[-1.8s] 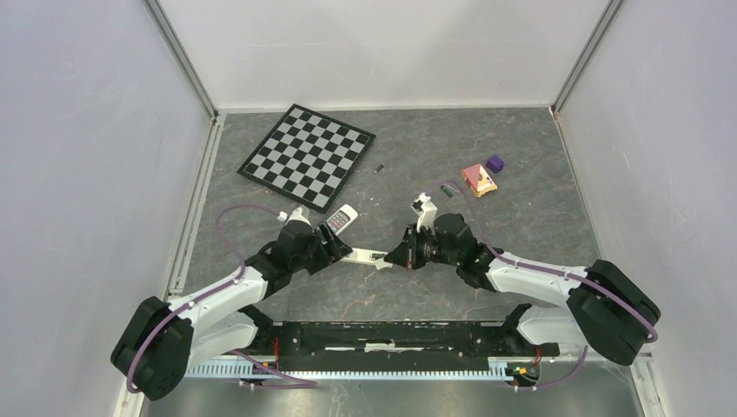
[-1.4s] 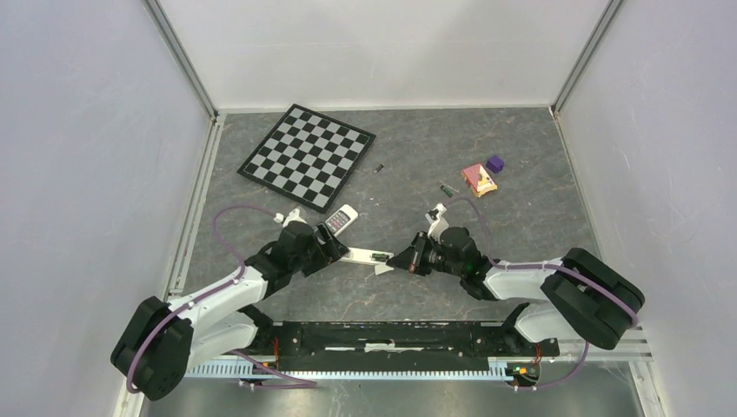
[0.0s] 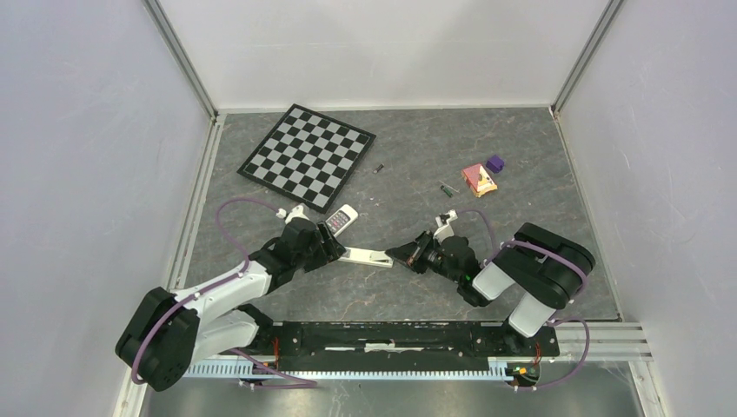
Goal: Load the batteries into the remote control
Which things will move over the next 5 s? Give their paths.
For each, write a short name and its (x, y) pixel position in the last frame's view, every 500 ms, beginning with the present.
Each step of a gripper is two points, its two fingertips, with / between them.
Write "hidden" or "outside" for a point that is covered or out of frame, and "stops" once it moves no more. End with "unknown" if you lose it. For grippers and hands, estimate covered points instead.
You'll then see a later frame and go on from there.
robot's right gripper: (386, 251)/(386, 251) (385, 252)/(385, 252) (382, 253)/(385, 255) (381, 251)/(389, 255) (390, 256)/(400, 259) (388, 252)/(399, 253) (388, 257)/(394, 257) stops

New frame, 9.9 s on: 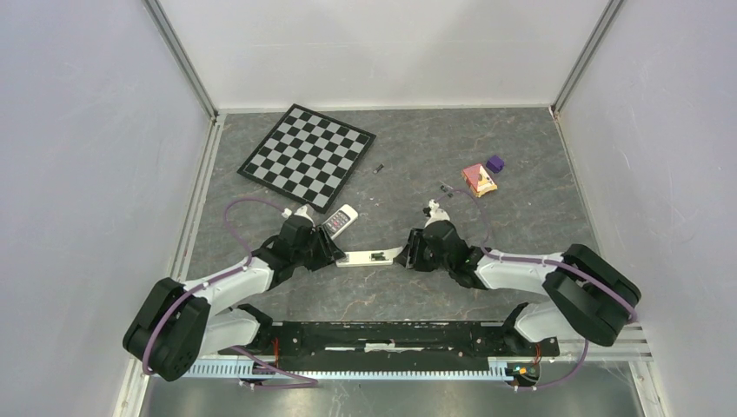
white battery cover: (395, 252) (412, 251) (414, 252) (414, 252) (414, 255) (412, 260) (413, 261) (413, 260) (413, 258) (403, 254) (389, 250)
robot's left gripper: (334, 259)/(343, 255) (332, 259)/(343, 255) (315, 252)/(339, 242) (313, 245)/(339, 235) (314, 246)/(340, 236) (313, 244)/(339, 235) (311, 241)/(337, 231) (315, 243)/(340, 233) (326, 243)/(350, 234) (340, 248)/(358, 239) (358, 248)/(372, 238)
robot's right gripper: (397, 258)/(406, 259) (401, 258)/(415, 258) (409, 223)/(420, 217) (417, 238)/(422, 234) (421, 251)/(427, 245) (414, 259)/(426, 246) (413, 263)/(418, 256) (414, 261)/(417, 257) (412, 258)/(416, 253) (400, 254)/(403, 248) (381, 255)/(385, 249)

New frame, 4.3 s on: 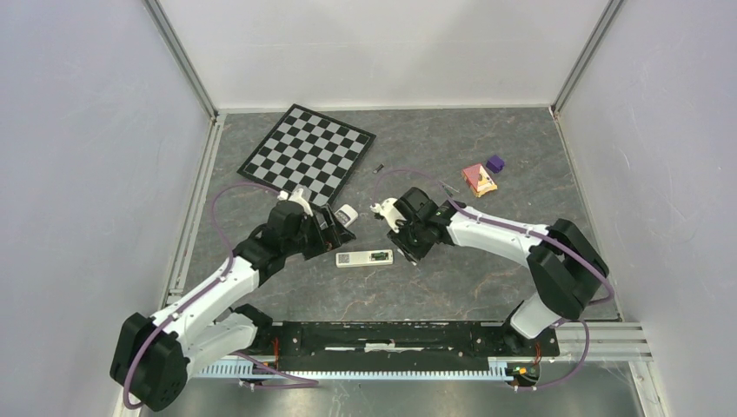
white battery cover: (409, 256) (394, 252) (379, 248) (373, 245) (371, 232) (370, 223) (371, 221) (371, 219) (380, 231) (390, 247) (385, 255)
robot's left gripper: (332, 246)/(354, 236) (353, 249)/(368, 240) (365, 247)/(374, 240) (371, 247)/(371, 247) (366, 229)/(366, 229) (365, 218)/(365, 218) (364, 217)/(364, 217) (364, 217)/(364, 217) (358, 238)/(367, 224) (330, 262)/(351, 250) (328, 267)/(347, 258)
robot's right gripper: (408, 258)/(412, 252) (388, 254)/(391, 248) (375, 254)/(378, 248) (372, 256)/(377, 246) (381, 245)/(399, 240) (380, 222)/(387, 227) (377, 222)/(378, 224) (374, 222)/(374, 223) (380, 230)/(380, 230) (393, 250)/(393, 250) (387, 256)/(387, 256)

